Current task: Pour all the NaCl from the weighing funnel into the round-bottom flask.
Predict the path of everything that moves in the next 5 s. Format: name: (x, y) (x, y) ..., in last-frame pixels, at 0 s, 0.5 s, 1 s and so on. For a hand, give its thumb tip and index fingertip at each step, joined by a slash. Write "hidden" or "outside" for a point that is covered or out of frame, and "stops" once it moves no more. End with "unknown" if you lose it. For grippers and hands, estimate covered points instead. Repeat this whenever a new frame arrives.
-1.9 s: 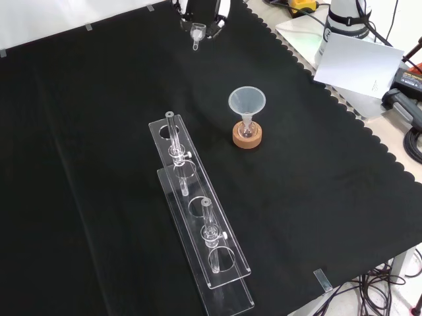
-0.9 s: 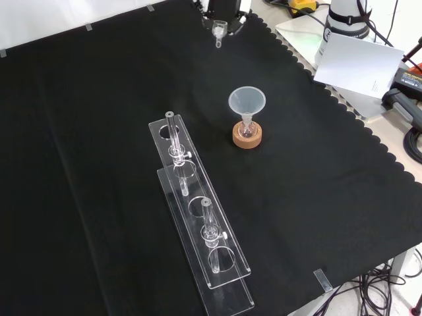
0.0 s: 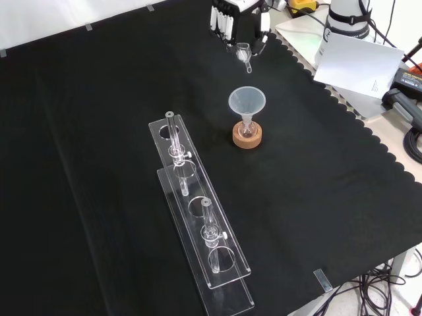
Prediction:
glass weighing funnel: (244, 55) (244, 63) (240, 63) (236, 63) (236, 65) (236, 67) (236, 69) (235, 71) stops
five-fingered robot hand: (254, 53)/(233, 51) (254, 61)/(233, 59) (250, 61)/(230, 59) (246, 61)/(226, 60) (245, 62)/(226, 62) (245, 64)/(226, 65) (245, 65)/(225, 68) (244, 66)/(224, 69) stops

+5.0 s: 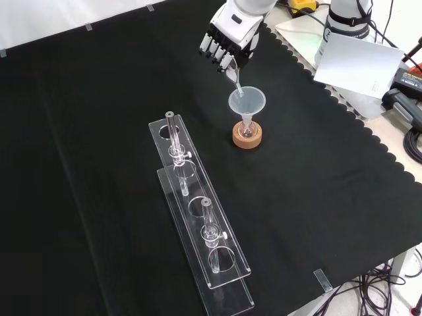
five-fingered robot hand: (241, 66)/(223, 72) (241, 66)/(224, 72) (240, 66)/(224, 73) (240, 67)/(224, 75) (239, 67)/(224, 76) (239, 68)/(224, 77) (239, 68)/(226, 79) (239, 68)/(228, 80) (239, 69)/(230, 83) (239, 70)/(232, 86) (238, 71)/(234, 88)

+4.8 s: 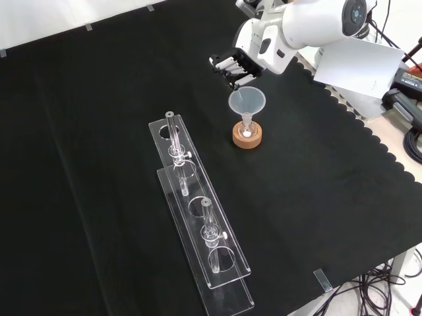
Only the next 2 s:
glass weighing funnel: (237, 80) (236, 80) (233, 80) (228, 72) (241, 73)
five-fingered robot hand: (239, 71)/(234, 88) (238, 71)/(233, 88) (237, 71)/(229, 86) (233, 64)/(220, 73) (249, 66)/(232, 71)

